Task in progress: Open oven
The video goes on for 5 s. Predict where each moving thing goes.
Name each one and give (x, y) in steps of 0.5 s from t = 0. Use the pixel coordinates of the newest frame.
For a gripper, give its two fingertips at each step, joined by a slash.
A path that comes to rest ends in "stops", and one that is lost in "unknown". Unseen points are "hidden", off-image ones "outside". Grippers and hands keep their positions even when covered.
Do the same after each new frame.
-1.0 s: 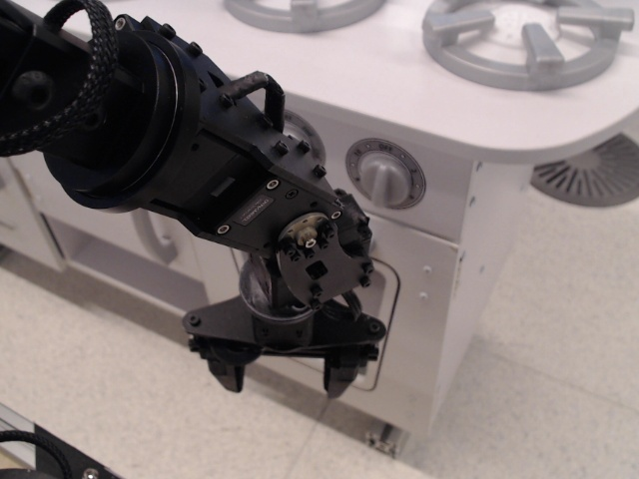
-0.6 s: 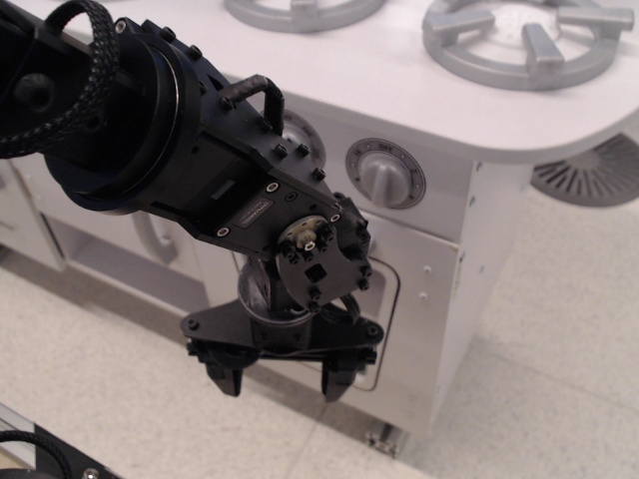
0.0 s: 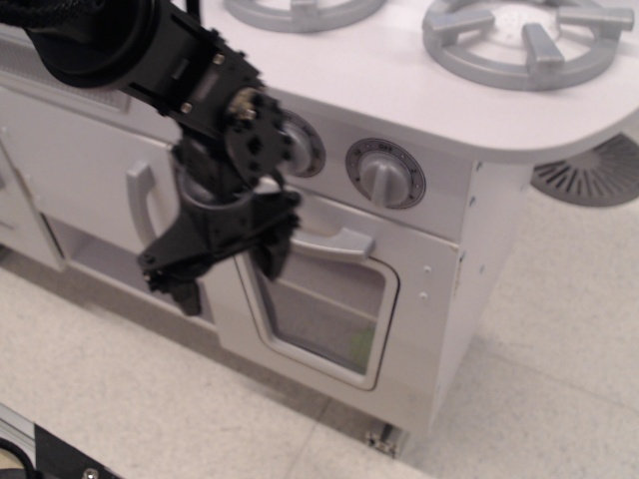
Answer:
white oven door: (321, 302) (321, 302) (321, 302) (321, 302) (315, 309) (302, 332) (298, 377) (314, 400) (332, 417) (354, 425) (367, 429)
black robot gripper: (195, 314)/(272, 279) (199, 291)/(257, 244) (214, 271)/(262, 217) (231, 272)/(275, 215) (224, 295)/(275, 241) (186, 319)/(252, 276) (160, 298)/(246, 282) (183, 308)/(259, 279) (220, 372)/(293, 327) (246, 404)/(319, 352) (262, 423)/(334, 367)

